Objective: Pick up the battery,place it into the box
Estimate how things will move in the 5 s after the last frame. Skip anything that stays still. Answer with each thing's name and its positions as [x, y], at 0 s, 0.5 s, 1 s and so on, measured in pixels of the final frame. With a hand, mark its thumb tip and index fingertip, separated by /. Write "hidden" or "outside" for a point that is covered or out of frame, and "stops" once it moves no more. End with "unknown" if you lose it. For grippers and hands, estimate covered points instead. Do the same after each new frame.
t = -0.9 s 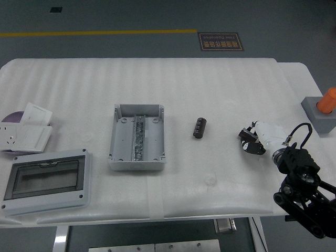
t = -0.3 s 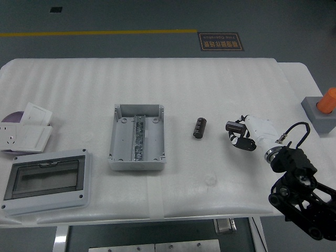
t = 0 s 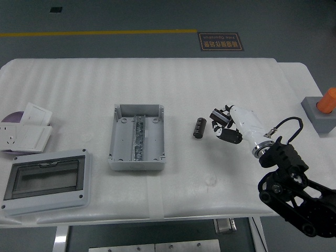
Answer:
black terminal block: [220, 118] [164, 119] [143, 151] [142, 153] [141, 154] stops
black cylindrical battery: [200, 128] [200, 128] [200, 128] [200, 128] [200, 128] [200, 128] [200, 128] [200, 129] [199, 125] [165, 117] [152, 133]
five-fingered robot hand: [214, 122]/[220, 111] [158, 124]/[161, 111] [142, 134]/[138, 130] [151, 122]/[145, 114] [200, 113]/[197, 106] [195, 138]/[201, 103] [190, 138]/[198, 104] [195, 142]/[200, 119] [194, 138]/[200, 115] [160, 130]/[166, 104] [155, 137]/[157, 107]

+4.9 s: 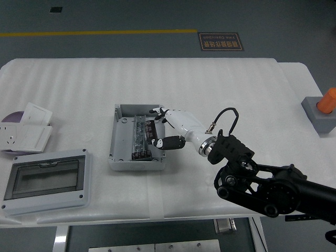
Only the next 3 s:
black cylindrical battery: [151, 132] [153, 138] stops
five-fingered robot hand: [149, 141]/[150, 111] [181, 120]/[187, 90] [214, 101]/[228, 74] [249, 88]/[265, 69] [265, 81]/[280, 65] [263, 79]/[277, 63] [263, 78]/[277, 63]

